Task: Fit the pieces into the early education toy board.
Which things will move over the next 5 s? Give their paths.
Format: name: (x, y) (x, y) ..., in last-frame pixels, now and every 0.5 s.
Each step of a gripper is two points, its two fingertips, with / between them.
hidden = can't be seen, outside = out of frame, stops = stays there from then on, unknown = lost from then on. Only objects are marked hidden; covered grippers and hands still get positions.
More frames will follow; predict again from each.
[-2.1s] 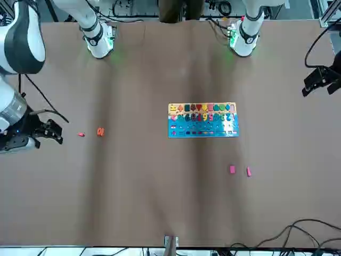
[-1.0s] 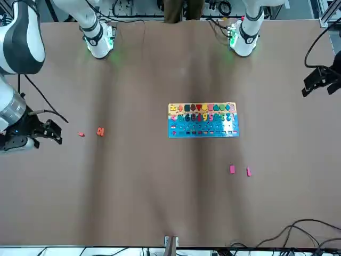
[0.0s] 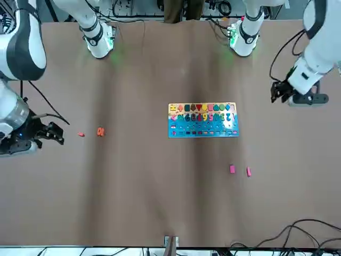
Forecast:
blue and yellow puzzle board: (203, 120) (203, 120) (203, 120) (203, 120) (203, 120) (203, 120) (198, 121) (193, 122) (183, 123) (172, 123) (163, 123)
left gripper: (63, 143)/(63, 138) (63, 138)/(62, 133) (56, 129)/(56, 125) (68, 135)/(68, 130) (91, 139)/(91, 132) (103, 140)/(104, 132) (104, 139)/(105, 131) (104, 138)/(105, 131) stops
right gripper: (272, 98)/(273, 102) (261, 108)/(263, 113) (249, 117)/(250, 121) (242, 121)/(244, 126) (240, 119)/(242, 123) (238, 117)/(240, 122) (232, 118)/(234, 123) (226, 120)/(227, 124) (216, 121)/(217, 126) (205, 119)/(206, 124) (196, 117)/(197, 122)

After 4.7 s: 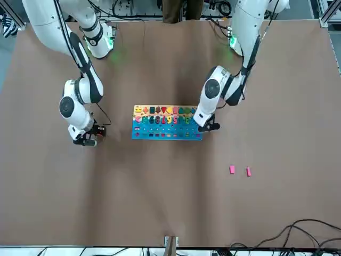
blue and yellow puzzle board: (167, 123) (161, 122) (154, 122) stops
right gripper: (200, 118)/(201, 123) (194, 117)/(195, 122) (187, 116)/(188, 121) (196, 124)/(197, 129) (221, 137)/(222, 141) (242, 150)/(244, 155) (249, 161)/(251, 167) (246, 164)/(249, 170) (237, 166)/(239, 172) (234, 166)/(235, 172) (232, 166)/(234, 173)

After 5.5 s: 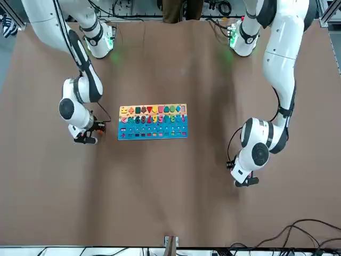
orange number 10 piece: (100, 130) (111, 126) (123, 122) (132, 120) stops
left gripper: (103, 132)/(104, 126) (115, 128)/(116, 122) (126, 124)/(127, 118) (135, 122)/(136, 116) stops
right gripper: (231, 166)/(232, 173) (231, 166)/(232, 173) (231, 166)/(232, 173) (231, 166)/(232, 173) (232, 158)/(233, 164) (224, 139)/(226, 145) (210, 123)/(211, 129) (196, 108)/(197, 115) (185, 99)/(186, 106) (183, 97)/(184, 103) (182, 96)/(183, 102)

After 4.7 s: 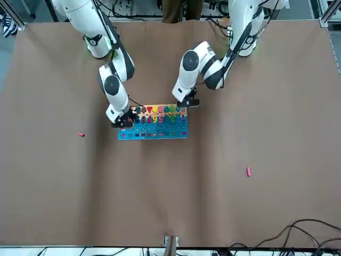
right gripper: (182, 97)/(183, 103) (181, 95)/(182, 102) (181, 98)/(183, 104) (182, 101)/(183, 107) (182, 104)/(183, 110) stops

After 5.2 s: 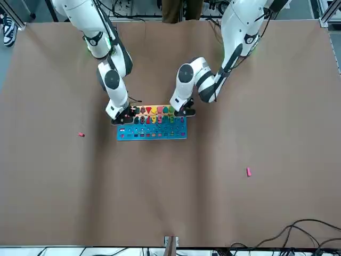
right gripper: (182, 106)/(182, 113) (182, 107)/(182, 113) (182, 107)/(182, 113) (181, 106)/(182, 113) (183, 106)/(184, 113) (192, 113)/(193, 120) (206, 130)/(208, 136) (217, 148)/(219, 154) (229, 166)/(231, 173) (237, 171)/(240, 178) (245, 173)/(247, 179)

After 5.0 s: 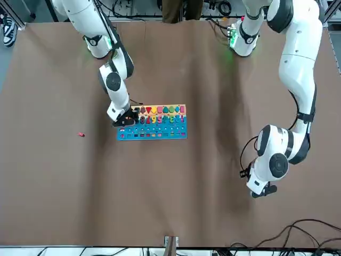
left gripper: (134, 122)/(135, 116) (134, 122)/(135, 116) (134, 119)/(135, 113) (123, 122)/(124, 115) (105, 128)/(106, 122) (87, 135)/(88, 129) (83, 136)/(84, 131) stops
right gripper: (245, 173)/(247, 179) (245, 171)/(247, 176) (246, 170)/(248, 176) (247, 170)/(249, 175) (247, 170)/(249, 175) (247, 169)/(249, 174) (247, 169)/(249, 174) (238, 162)/(241, 167) (216, 140)/(218, 146) (190, 115)/(192, 120) (183, 108)/(184, 114)

